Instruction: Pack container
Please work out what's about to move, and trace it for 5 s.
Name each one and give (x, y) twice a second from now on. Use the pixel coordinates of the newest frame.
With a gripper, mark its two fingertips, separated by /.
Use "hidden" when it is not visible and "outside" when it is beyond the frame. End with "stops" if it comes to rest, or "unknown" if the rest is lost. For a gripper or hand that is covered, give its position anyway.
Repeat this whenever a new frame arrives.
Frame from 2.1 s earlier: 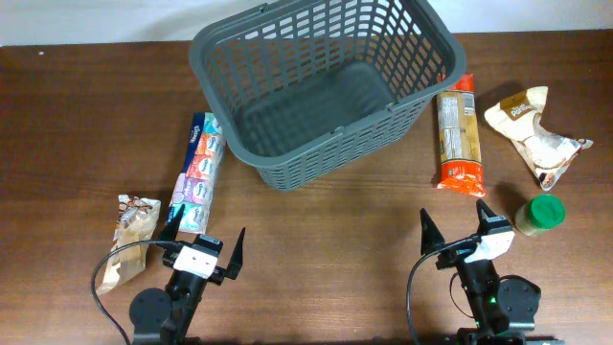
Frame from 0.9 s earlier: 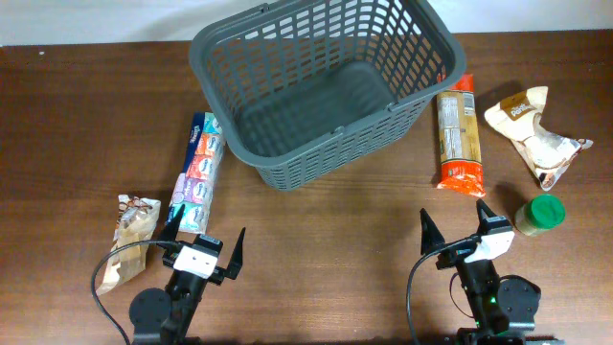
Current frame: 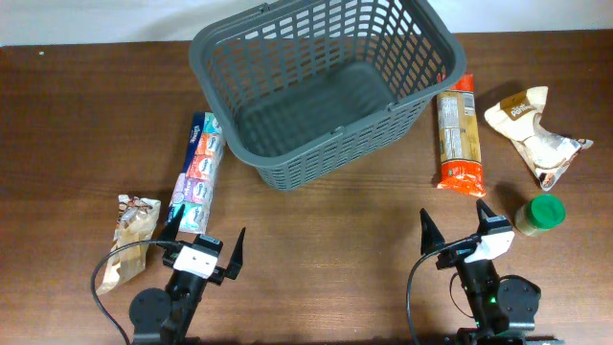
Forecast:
robot's left gripper: (189, 210)/(239, 229) (234, 223)/(273, 259) (271, 255)/(291, 308) (263, 249)/(285, 311) (217, 231)/(265, 299) (170, 155)/(231, 201) (173, 149)/(234, 170) (274, 207)/(333, 245) (305, 224)/(361, 260) (313, 234)/(369, 270) (333, 247)/(333, 247)
robot's right gripper: (429, 211)/(477, 202) (429, 211)/(477, 202) (429, 211)/(476, 203) (434, 208)/(480, 194) (455, 179)/(509, 170) (494, 183)/(560, 175) (498, 142)/(566, 135) (422, 88)/(475, 67) (401, 82)/(450, 54) (388, 48)/(437, 23) (402, 37)/(402, 37)

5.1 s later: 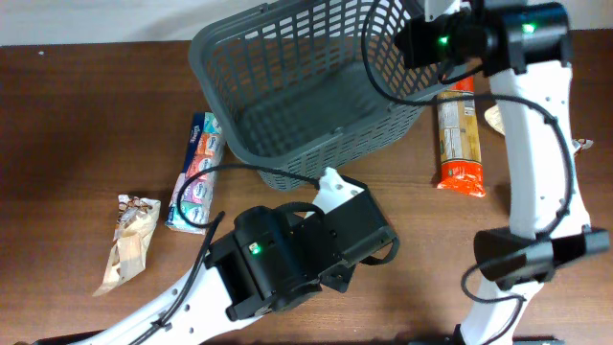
grey plastic basket: (327, 88) (327, 88) (327, 88) (327, 88) (328, 85) (329, 82) (334, 78) stops
robot's left gripper: (330, 246)/(330, 246) (313, 234)/(313, 234) (320, 220)/(320, 220) (315, 185)/(315, 185) (302, 174)/(302, 174) (301, 169)/(301, 169) (266, 153)/(266, 153) (245, 147)/(245, 147) (242, 144)/(242, 144) (105, 191)/(120, 184) (27, 247)/(97, 204)
robot's right gripper: (399, 40)/(399, 40) (407, 61)/(407, 61) (416, 70)/(416, 70) (420, 71)/(420, 71) (421, 74)/(421, 74) (422, 83)/(422, 83) (424, 94)/(424, 94) (426, 101)/(426, 101) (427, 69)/(427, 69) (543, 39)/(548, 39) (594, 116)/outside

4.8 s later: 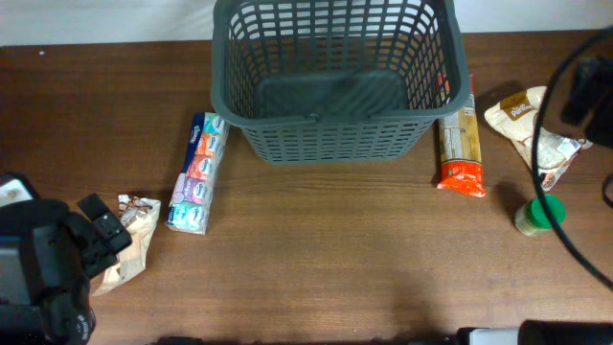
robot's left gripper: (25, 248)/(95, 204) (32, 238)/(101, 197) (52, 241)/(119, 204) (56, 241)/(124, 204) stops
robot's right gripper: (583, 75)/outside (602, 176)/outside (572, 171)/(611, 214) (552, 174)/(587, 214) (544, 189)/(578, 227) (528, 200)/(561, 236) (526, 199)/(558, 234) (526, 198)/(557, 233) (520, 202)/(551, 237) stops

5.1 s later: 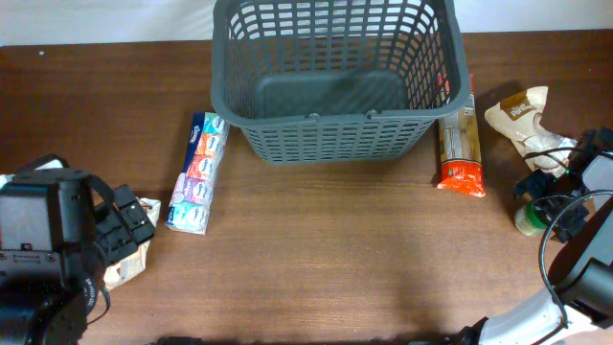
jar with green lid: (539, 215) (539, 215) (539, 215) (537, 215) (548, 181) (581, 82) (603, 15) hidden (386, 79) (386, 93) hidden
robot's right gripper: (519, 202)/(550, 236) (517, 204)/(548, 238) (518, 204)/(549, 237) (522, 210)/(541, 231) (517, 212)/(536, 233) (576, 108)/(595, 135) outside outside/(420, 0) (373, 64)/(403, 69) (373, 95)/(402, 98) (375, 104)/(405, 106)

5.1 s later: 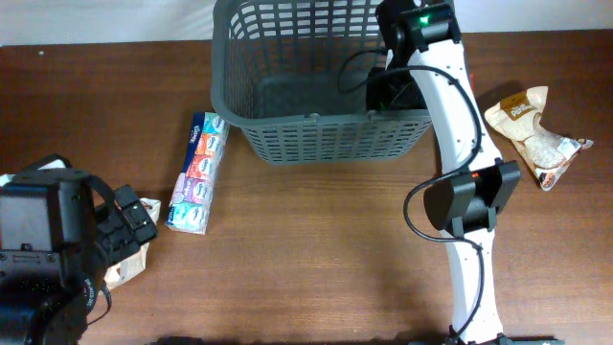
robot's right gripper: (375, 109)/(404, 111) (375, 125)/(403, 127) (372, 125)/(407, 127) (367, 117)/(411, 119) (408, 28)/(463, 39) (576, 14)/outside (569, 91)/(607, 135) (532, 118)/(573, 149) (513, 134)/(555, 157) (493, 141)/(535, 158) (463, 150)/(508, 155)

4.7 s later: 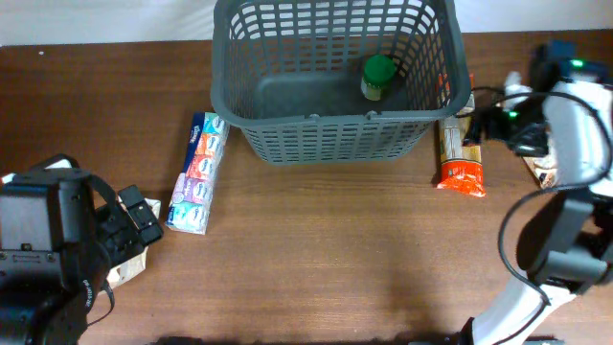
orange spaghetti packet: (460, 135) (460, 135) (460, 135) (460, 135) (460, 135) (460, 135) (460, 135) (460, 135) (460, 135) (468, 124) (482, 118)
robot's right gripper: (469, 144)/(513, 153) (463, 150)/(508, 152) (454, 161)/(496, 162) (451, 152)/(492, 151) (443, 146)/(483, 143) (441, 152)/(481, 148) (441, 156)/(480, 152) (445, 155)/(485, 153) (445, 157)/(483, 155) (465, 152)/(467, 152) (500, 126)/(502, 126)

